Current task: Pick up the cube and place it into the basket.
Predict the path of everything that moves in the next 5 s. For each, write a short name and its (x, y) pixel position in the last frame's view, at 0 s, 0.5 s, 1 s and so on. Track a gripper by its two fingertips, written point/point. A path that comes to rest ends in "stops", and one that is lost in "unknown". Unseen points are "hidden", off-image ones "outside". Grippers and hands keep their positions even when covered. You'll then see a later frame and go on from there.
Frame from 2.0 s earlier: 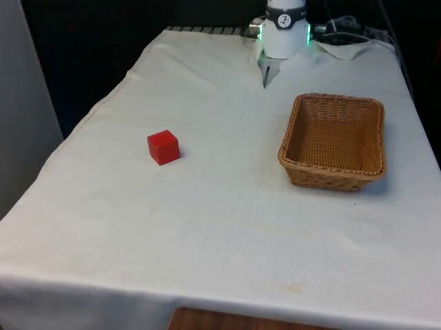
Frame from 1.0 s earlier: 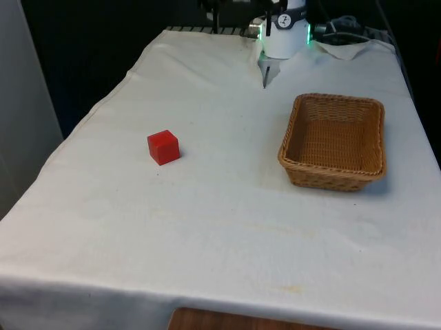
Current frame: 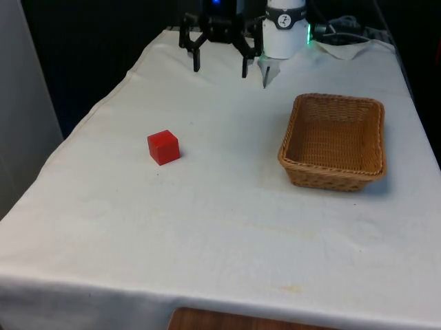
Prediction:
red cube: (163, 147) (163, 147) (163, 147) (163, 147) (163, 147) (163, 147) (163, 147) (162, 147) (162, 146) (161, 142) (159, 131)
robot gripper: (196, 71)/(244, 77) (182, 84)/(228, 92) (171, 96)/(214, 107) (165, 101)/(205, 114) (161, 111)/(198, 126) (157, 121)/(192, 138) (151, 127)/(183, 144) (145, 132)/(174, 149) (139, 137)/(164, 154) (141, 140)/(158, 153) (138, 128)/(155, 141)

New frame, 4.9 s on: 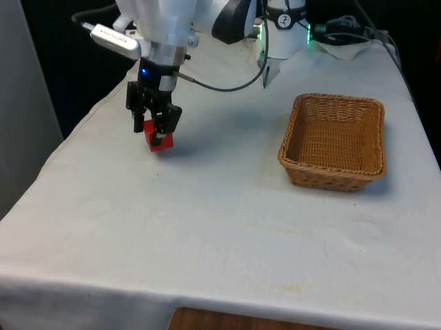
red cube: (158, 135) (159, 115) (168, 95) (182, 86) (200, 85) (217, 83) (235, 82) (253, 82) (272, 82) (292, 87) (312, 93)
robot gripper: (138, 131)/(155, 144) (138, 113)/(156, 126) (146, 93)/(165, 106) (159, 84)/(180, 97) (176, 83)/(197, 96) (194, 81)/(215, 95) (212, 80)/(234, 94) (230, 80)/(252, 94) (249, 80)/(271, 94) (269, 85)/(292, 99) (290, 91)/(313, 106)

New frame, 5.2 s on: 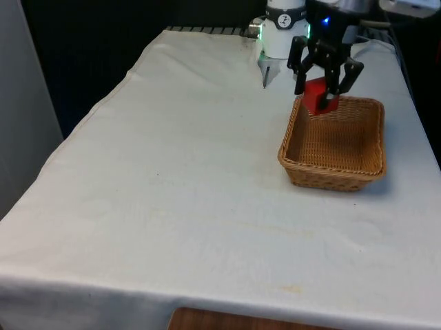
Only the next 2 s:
red cube: (320, 96) (331, 114) (337, 127) (336, 134) (334, 136)
robot gripper: (298, 93)/(321, 109) (309, 111)/(330, 127) (315, 123)/(336, 139) (315, 124)/(344, 144) (313, 121)/(349, 145)

